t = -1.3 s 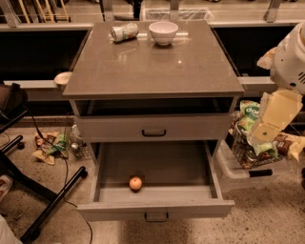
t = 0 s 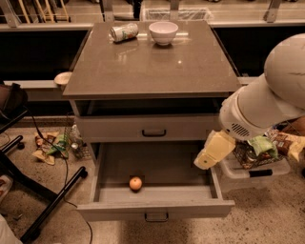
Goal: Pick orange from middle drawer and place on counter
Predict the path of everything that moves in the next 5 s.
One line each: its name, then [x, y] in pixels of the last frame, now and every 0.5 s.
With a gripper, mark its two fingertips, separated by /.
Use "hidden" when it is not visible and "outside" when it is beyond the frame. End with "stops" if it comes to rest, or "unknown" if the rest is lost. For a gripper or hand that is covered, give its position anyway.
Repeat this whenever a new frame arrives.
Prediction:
robot gripper with yellow fingers: [198, 165]/[223, 106] [188, 172]/[213, 120] [178, 178]/[202, 135] [171, 183]/[195, 146] [167, 183]/[193, 150] [162, 184]/[191, 154] [157, 186]/[185, 159] [153, 191]/[178, 163] [148, 195]/[171, 167] [143, 194]/[165, 165] [139, 193]/[160, 163]

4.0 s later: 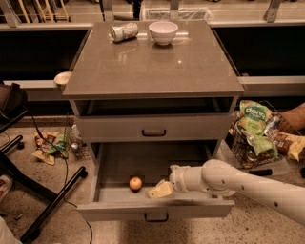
robot gripper with yellow fingers: [148, 195]/[171, 167] [143, 194]/[165, 165] [139, 193]/[160, 163] [134, 193]/[154, 162] [131, 193]/[151, 162] [130, 193]/[149, 162] [128, 193]/[149, 162] [126, 194]/[147, 163] [125, 193]/[145, 165] [125, 190]/[139, 169] [127, 185]/[133, 173]

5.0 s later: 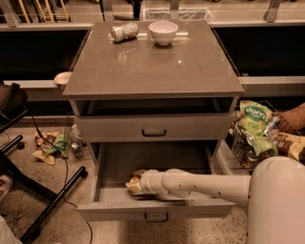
orange: [136, 183] [137, 183] [142, 179] [149, 173] [154, 169] [163, 159] [168, 152] [185, 144] [202, 136] [204, 134] [222, 120]
robot gripper with yellow fingers: [127, 185]/[133, 173] [127, 186]/[134, 174] [133, 182]/[139, 170] [140, 177]/[146, 164] [145, 172]/[151, 160] [154, 162]/[160, 150] [158, 154]/[164, 142] [174, 146]/[180, 135] [191, 137]/[198, 125] [193, 135]/[200, 123] [209, 120]/[217, 108]

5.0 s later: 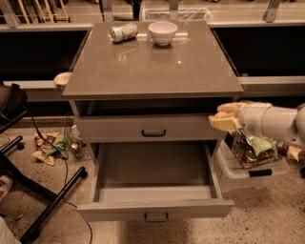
orange: [222, 120] [232, 107] [231, 90] [222, 72] [209, 61] [199, 59] [192, 60] [188, 63] [186, 66] [187, 64] [187, 61]
robot gripper with yellow fingers: [209, 120]/[217, 108] [219, 107]/[227, 96] [218, 89]/[226, 78] [210, 72]/[218, 60] [197, 59]/[204, 48] [188, 56]/[195, 46] [182, 56]/[189, 47] [178, 59]/[185, 50] [176, 61]/[183, 53] [175, 65]/[191, 51] [174, 69]/[198, 48]

